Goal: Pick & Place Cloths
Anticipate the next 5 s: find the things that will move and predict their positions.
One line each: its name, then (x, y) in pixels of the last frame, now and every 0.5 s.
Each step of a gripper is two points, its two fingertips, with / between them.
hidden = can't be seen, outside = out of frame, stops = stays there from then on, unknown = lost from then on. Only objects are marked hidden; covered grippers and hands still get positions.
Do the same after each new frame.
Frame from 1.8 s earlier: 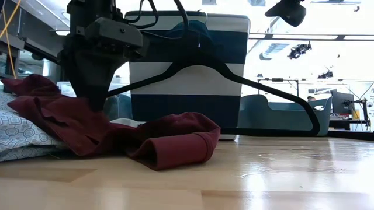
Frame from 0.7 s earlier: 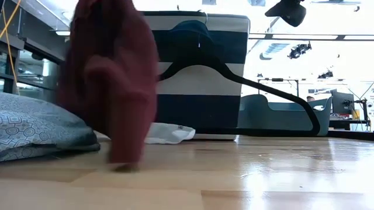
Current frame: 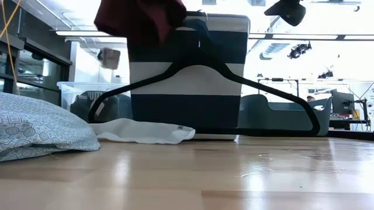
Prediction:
maroon garment: (140, 6) (138, 2) (114, 13) (115, 27) (110, 41) (90, 54) (103, 65) (116, 76) (115, 94) (115, 108) (116, 109)
robot's left gripper: outside outside outside outside outside (111, 8)/(111, 8) (122, 23)/(122, 23) (122, 27)/(122, 27) (109, 58)/(109, 58) (112, 88)/(112, 88) (115, 90)/(119, 90)

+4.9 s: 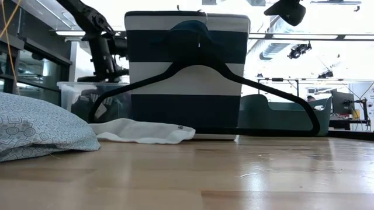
robot's left gripper: (115, 95)/(117, 95) (115, 67)/(125, 64) (125, 82)/(126, 82) (114, 104)/(114, 104) (116, 82)/(119, 82) (112, 58)/(120, 51) (101, 38)/(106, 30) (80, 24)/(83, 16) (53, 24)/(56, 15) (85, 27)/(90, 14) (53, 23)/(56, 14)

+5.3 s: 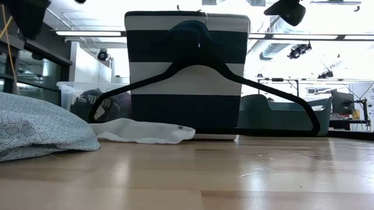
light blue patterned cloth: (36, 128) (36, 128) (36, 128) (40, 130) (38, 122) (48, 107) (57, 91) (67, 76) (91, 32) hidden hidden
robot's left gripper: (45, 30)/(50, 25) (10, 76)/(35, 71) outside/(29, 125) outside/(15, 159) (7, 147)/(18, 155) (12, 149)/(16, 153) (30, 130)/(33, 133) (75, 56)/(75, 50) outside outside outside

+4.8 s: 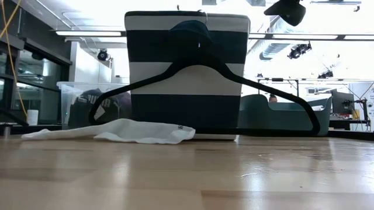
light blue patterned cloth: hidden hidden hidden hidden hidden (183, 4) (185, 21) (185, 38) hidden hidden hidden
robot's left gripper: outside outside outside outside outside outside (184, 7)/(187, 8) (183, 45)/(185, 45) (181, 59)/(183, 58) (184, 73)/(184, 73) (182, 69)/(184, 67)

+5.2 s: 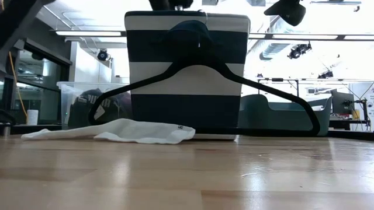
white sock: (117, 132) (117, 132) (117, 132) (117, 132) (117, 132) (117, 132) (117, 132) (117, 132) (112, 132) (111, 120) (114, 100)
robot's left gripper: (184, 55)/(185, 52) (176, 28)/(177, 19) (159, 17)/(156, 3) (141, 3)/outside (93, 41)/(95, 30) (60, 97)/(72, 93) (51, 120)/(62, 120) (45, 132)/(56, 133) (41, 134)/(44, 134) (37, 120)/(37, 120) (81, 35)/(81, 35)

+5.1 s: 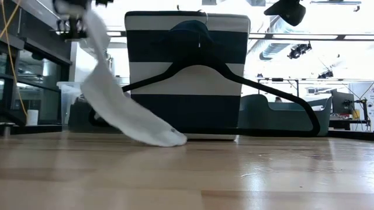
white sock: (115, 96) (114, 50) (154, 25) (183, 10) (196, 5) (204, 3) (211, 2) (218, 2) (225, 3) (242, 5) (255, 6)
robot's left gripper: (92, 11)/(92, 11) outside outside outside outside outside outside outside outside outside outside
robot's right gripper: outside/(266, 14) outside/(263, 13) outside/(262, 13) outside outside outside outside outside outside outside outside

